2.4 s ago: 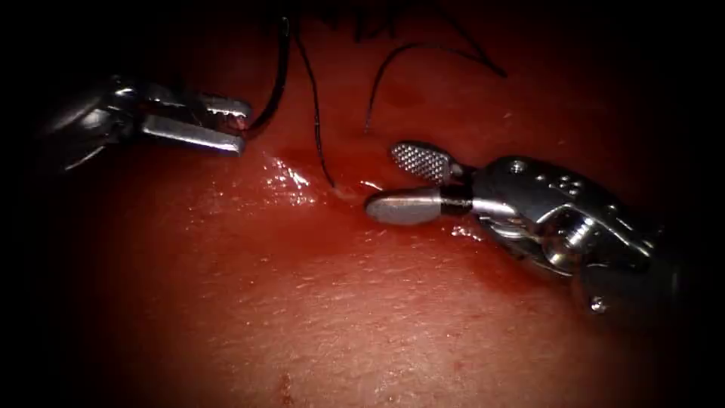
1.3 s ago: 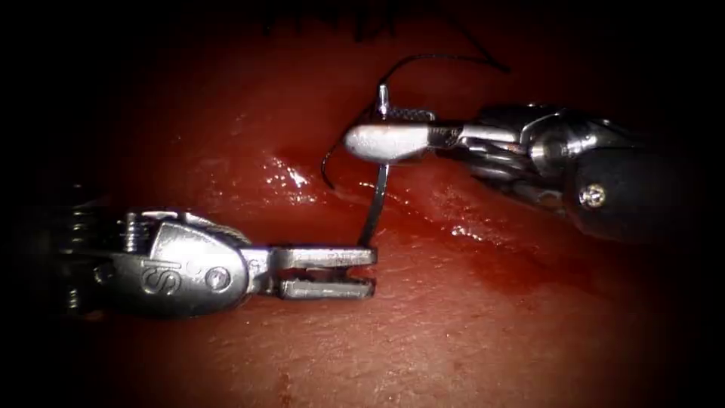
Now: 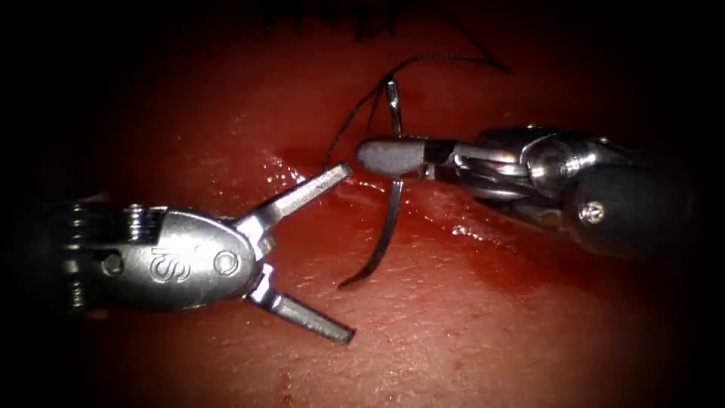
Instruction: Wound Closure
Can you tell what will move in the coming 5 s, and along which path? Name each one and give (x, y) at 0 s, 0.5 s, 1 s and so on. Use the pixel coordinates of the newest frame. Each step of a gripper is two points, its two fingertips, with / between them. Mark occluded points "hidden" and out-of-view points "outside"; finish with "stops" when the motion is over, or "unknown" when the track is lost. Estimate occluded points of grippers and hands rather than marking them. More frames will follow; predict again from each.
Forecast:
curved metal suture needle: (394, 198) (394, 184) (394, 172) (394, 173) (394, 167) (393, 160) (379, 141) (368, 141) (362, 150) (357, 161) (351, 170)
black suture thread: (399, 68) (400, 69) (401, 71) (401, 73) (400, 74) (399, 75) (392, 80) (392, 87) (393, 94) (395, 100) (397, 104)
left gripper: (349, 169)/(352, 337) (325, 187)/(325, 271) (311, 201)/(309, 217) (339, 196)/(336, 210) (339, 194)/(336, 204) (339, 191)/(335, 198) (330, 201)/(314, 211) (308, 208)/(300, 231) (290, 229)/(285, 251) (273, 254)/(269, 271) (287, 290)/(282, 300)
right gripper: (359, 148)/(357, 155) (366, 122)/(357, 133) (371, 100)/(358, 115) (370, 96)/(358, 114) (370, 89)/(357, 107) (370, 82)/(357, 100) (360, 63)/(346, 82) (348, 59)/(338, 75) (340, 67)/(331, 85) (333, 78)/(325, 98) (328, 85)/(321, 108)

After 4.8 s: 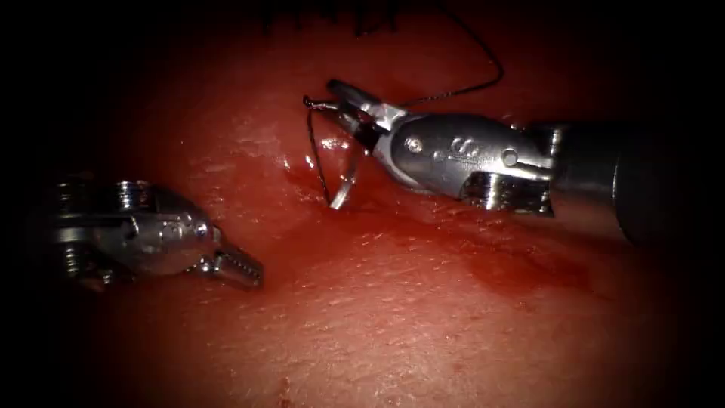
curved metal suture needle: (353, 168) (346, 169) (338, 168) (335, 164) (331, 164) (325, 168) (318, 171) (312, 174) (308, 178) (304, 182) (303, 187)
black suture thread: (397, 104) (394, 103) (389, 102) (391, 97) (393, 94) (392, 95) (388, 97) (385, 100) (383, 102) stops
left gripper: (263, 270)/(259, 283) (287, 286)/(283, 297) (287, 280)/(284, 292) (275, 262)/(272, 275) (268, 251)/(266, 265) (268, 252)/(267, 266) (263, 254)/(263, 267) (259, 257)/(259, 270) (257, 262)/(257, 273) (255, 267)/(255, 276) (252, 271)/(251, 279)
right gripper: (328, 84)/(321, 107) (321, 86)/(313, 108) (308, 87)/(300, 108) (318, 81)/(307, 101) (325, 76)/(310, 96) (324, 74)/(308, 97) (319, 75)/(303, 97) (312, 80)/(297, 100) (304, 91)/(292, 105) (295, 101)/(286, 111) (290, 112)/(283, 119)

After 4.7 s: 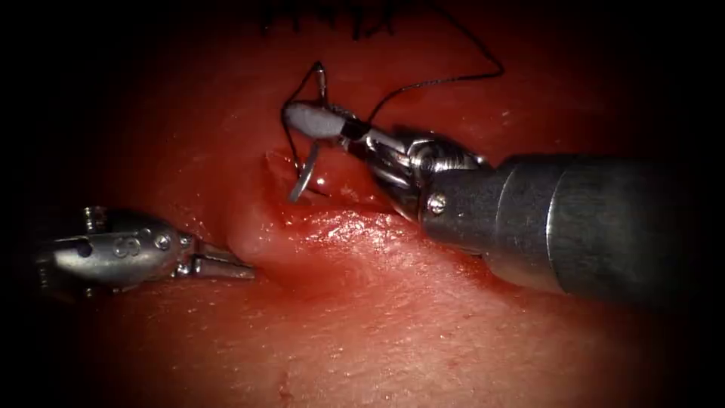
curved metal suture needle: (302, 184) (303, 188) (300, 194) (299, 204) (297, 215) (286, 221) (280, 225) (267, 230) (247, 235) (226, 240) (253, 224)
black suture thread: (379, 105) (378, 105) (375, 107) (372, 111) (369, 114) (366, 116) (365, 116) (365, 115) (366, 111) (367, 107) (372, 102)
left gripper: (254, 269)/(254, 278) (251, 272)/(250, 279) (248, 277)/(247, 283) (241, 281)/(242, 288) (232, 285)/(232, 294) (224, 289)/(223, 299) (221, 290)/(220, 301) (225, 285)/(224, 296) (231, 277)/(230, 287) (237, 268)/(237, 277) (207, 242)/(206, 254)
right gripper: (291, 105)/(284, 113) (289, 116)/(283, 123) (282, 125)/(277, 132) (280, 137)/(276, 144) (279, 149)/(274, 157) (265, 156)/(260, 164) (258, 162)/(252, 170) (253, 166)/(239, 175) (245, 168)/(218, 181) (237, 171)/(197, 186) (318, 151)/(281, 184)

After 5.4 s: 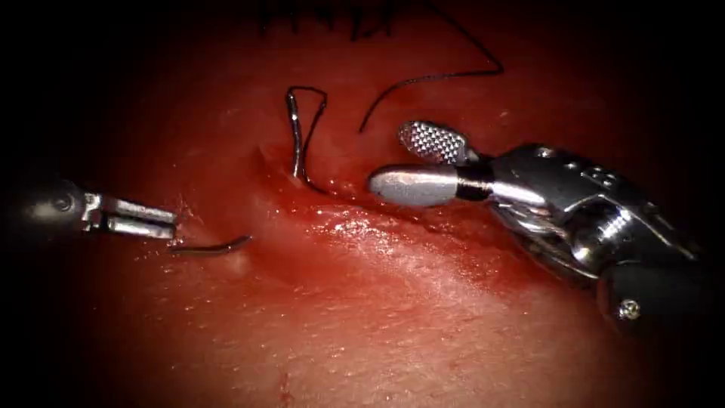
curved metal suture needle: (283, 206) (288, 204) (291, 201) (295, 197) (293, 197) (273, 217) (228, 259) (181, 262) (149, 196) (141, 153) (145, 143)
black suture thread: (376, 97) (377, 97) (381, 95) (382, 94) (383, 93) (382, 95) (384, 93) (379, 102) (319, 122) (283, 130) (283, 129)
left gripper: (176, 218)/(174, 233) (183, 187)/(155, 292) (228, 223)/(215, 286) (248, 222)/(240, 262) (261, 215)/(253, 244) (250, 223)/(240, 251) (225, 242)/(216, 271) (168, 242)/(155, 276) (112, 203)/(100, 246) (97, 178)/(87, 227) (97, 175)/(87, 226)
right gripper: (401, 130)/(369, 181) (424, 107)/(397, 156) (401, 121)/(374, 176) (386, 130)/(358, 186) (362, 156)/(337, 218) (296, 203)/(276, 275) (247, 219)/(228, 297) (263, 213)/(243, 286) (292, 207)/(271, 277) (302, 192)/(280, 263) (296, 177)/(274, 248)

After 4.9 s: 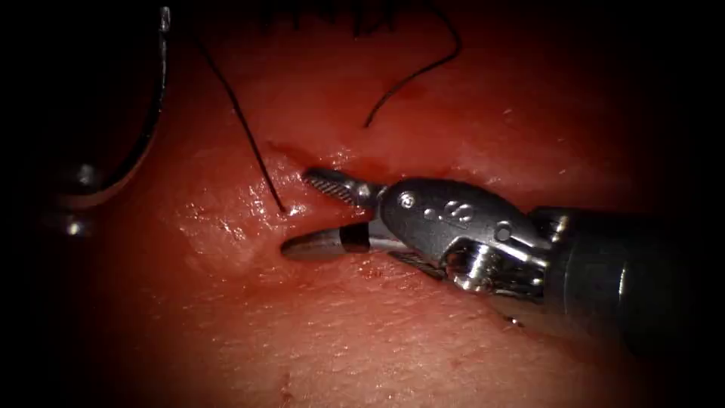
curved metal suture needle: (145, 145) (145, 136) (137, 117) (130, 154) hidden hidden hidden hidden hidden hidden hidden
black suture thread: (283, 130) (281, 125) (269, 179) (230, 256) (219, 262) (217, 249) (215, 236) (222, 258) (221, 275) (198, 281) (190, 280)
left gripper: (97, 177)/(87, 227) (97, 168)/(88, 221) (111, 146)/(104, 194) (104, 196)/(94, 240) outside outside outside outside outside outside outside
right gripper: (304, 175)/(281, 248) (267, 185)/(246, 249) (277, 235)/(268, 251) (194, 364)/(189, 376) (196, 333)/(186, 359) (225, 257)/(208, 301) (255, 180)/(231, 244) (210, 301)/(198, 336) (152, 362)/(146, 399) (201, 269)/(180, 354) (262, 194)/(236, 284)

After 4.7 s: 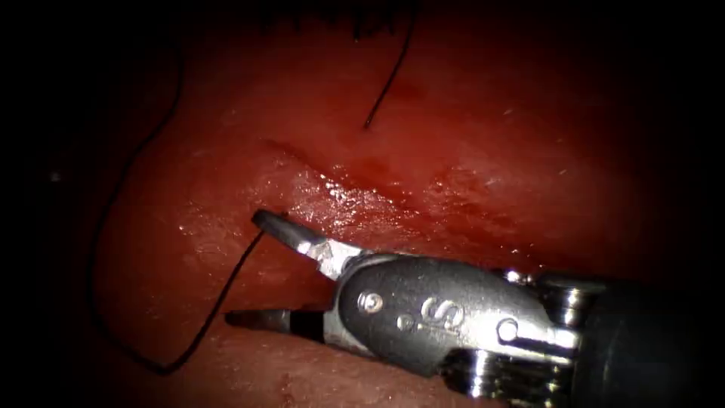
black suture thread: (187, 283) (193, 278) (187, 283) (281, 289) (257, 289) (261, 289) (265, 289) (275, 289) (299, 290) (284, 293) (259, 295)
right gripper: (255, 215)/(224, 318) (267, 180)/(244, 261) (311, 240)/(304, 260) outside outside outside outside (289, 225)/(285, 238) (310, 269)/(307, 281) outside (296, 388)/(283, 406)

